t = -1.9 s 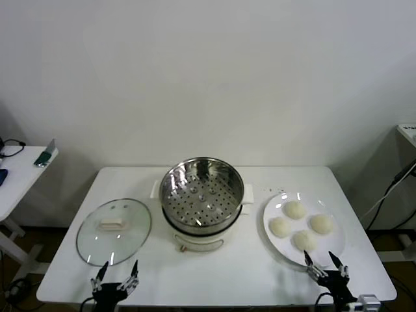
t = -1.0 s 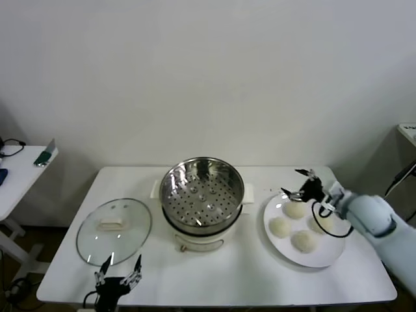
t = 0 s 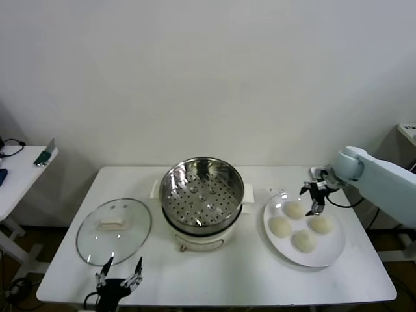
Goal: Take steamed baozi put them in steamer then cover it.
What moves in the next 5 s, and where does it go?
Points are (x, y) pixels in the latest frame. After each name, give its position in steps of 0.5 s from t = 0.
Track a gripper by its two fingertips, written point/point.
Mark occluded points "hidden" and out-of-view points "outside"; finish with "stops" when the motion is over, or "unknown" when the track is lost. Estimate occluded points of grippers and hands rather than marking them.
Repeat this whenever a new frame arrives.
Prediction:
white baozi: (294, 209) (294, 209) (293, 209) (270, 175) (249, 158) (229, 168) (209, 177) (205, 179) stops
robot's right gripper: (298, 198)/(303, 219) (294, 200)/(298, 220) (291, 201)/(294, 217) (269, 164)/(278, 180) (206, 159)/(226, 169) (196, 173)/(215, 177) (195, 178)/(213, 182) (196, 167)/(219, 174) (256, 154)/(272, 174) (288, 198)/(295, 222) (284, 211)/(288, 234)

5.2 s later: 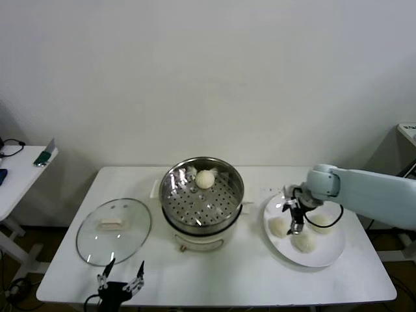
white baozi: (280, 227) (280, 226) (252, 211) (223, 197) (194, 182) (183, 191) stops
robot's right gripper: (281, 214)/(284, 237) (279, 218)/(281, 234) (274, 184)/(277, 200) (222, 160)/(224, 178) (190, 179)/(193, 196) (178, 183)/(181, 203) (204, 174)/(211, 197) (292, 190)/(303, 215) (307, 221)/(315, 247) (304, 228)/(310, 253) (298, 226)/(303, 247)

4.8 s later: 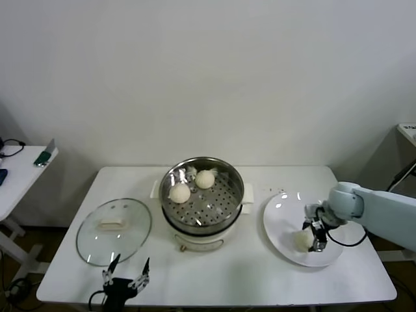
white baozi: (305, 240) (300, 222) (253, 172) (211, 200) (200, 213) stops
white baozi: hidden (322, 224) (322, 224) (322, 224) (322, 224) (322, 224) (322, 224) (322, 224) (322, 224) (322, 224) (309, 198)
robot's right gripper: (301, 230)/(307, 251) (291, 207)/(299, 227) (235, 168)/(254, 184) (197, 199)/(220, 206) (188, 212)/(210, 216) (191, 199)/(216, 204) (262, 164)/(280, 182) (309, 192)/(319, 215) (321, 210)/(328, 232) (320, 215)/(325, 234) (308, 190)/(312, 209)

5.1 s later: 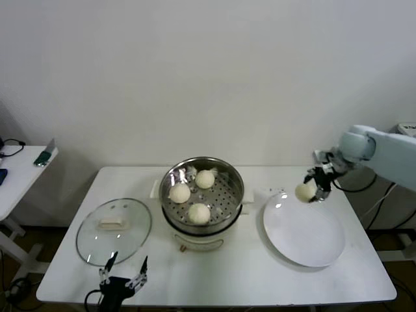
white baozi: (306, 192) (250, 183) (219, 189) (222, 196) stops
robot's left gripper: (116, 253)/(145, 257) (116, 250)/(145, 254) (114, 251)/(143, 255) (115, 252)/(144, 256) (113, 251)/(142, 255) (111, 246)/(140, 250) (104, 232)/(134, 237) (86, 214)/(115, 222) (93, 215)/(109, 227) (101, 220)/(109, 233) (102, 213)/(108, 226)
robot's right gripper: (299, 181)/(304, 200) (240, 164)/(245, 185) (218, 181)/(224, 201) (222, 187)/(227, 205) (215, 176)/(220, 199) (214, 142)/(206, 164) (264, 136)/(245, 148) (313, 195)/(290, 200) (320, 232)/(295, 234) (323, 239)/(297, 240) (330, 243)/(303, 243)

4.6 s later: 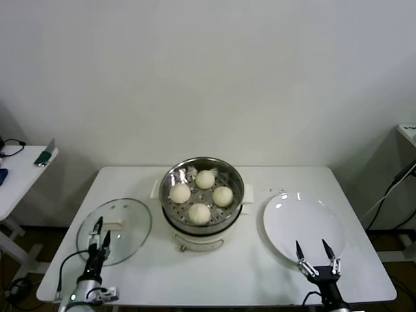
glass lid with white handle: (114, 232) (114, 232) (114, 232) (107, 225) (105, 197) (137, 185) (184, 190) (202, 191) stops
robot's left gripper: (102, 219)/(109, 232) (103, 212)/(108, 224) (106, 216)/(107, 221) (101, 212)/(102, 214) (87, 180)/(88, 182) (120, 164)/(121, 166) (173, 166)/(174, 168) (193, 170)/(194, 171) (195, 170)/(195, 172) (194, 171)/(194, 173) (196, 172)/(197, 180)
robot's right gripper: (325, 240)/(298, 240) (330, 244)/(303, 243) (331, 243)/(303, 241) (333, 241)/(306, 240) (335, 241)/(307, 239) (334, 238)/(307, 236) (338, 235)/(310, 233) (344, 234)/(315, 232) stops

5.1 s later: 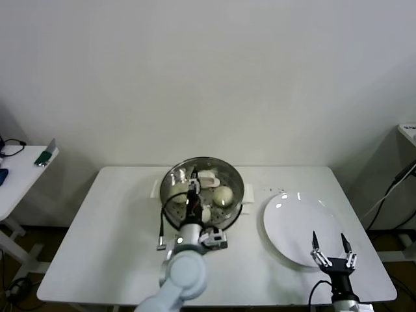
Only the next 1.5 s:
robot's left gripper: (195, 171)/(197, 181) (172, 163)/(187, 181) (117, 184)/(145, 194) (104, 220)/(132, 224)
robot's right gripper: (344, 235)/(316, 231) (341, 233)/(313, 229) (334, 229)/(307, 227) (331, 232)/(304, 229)

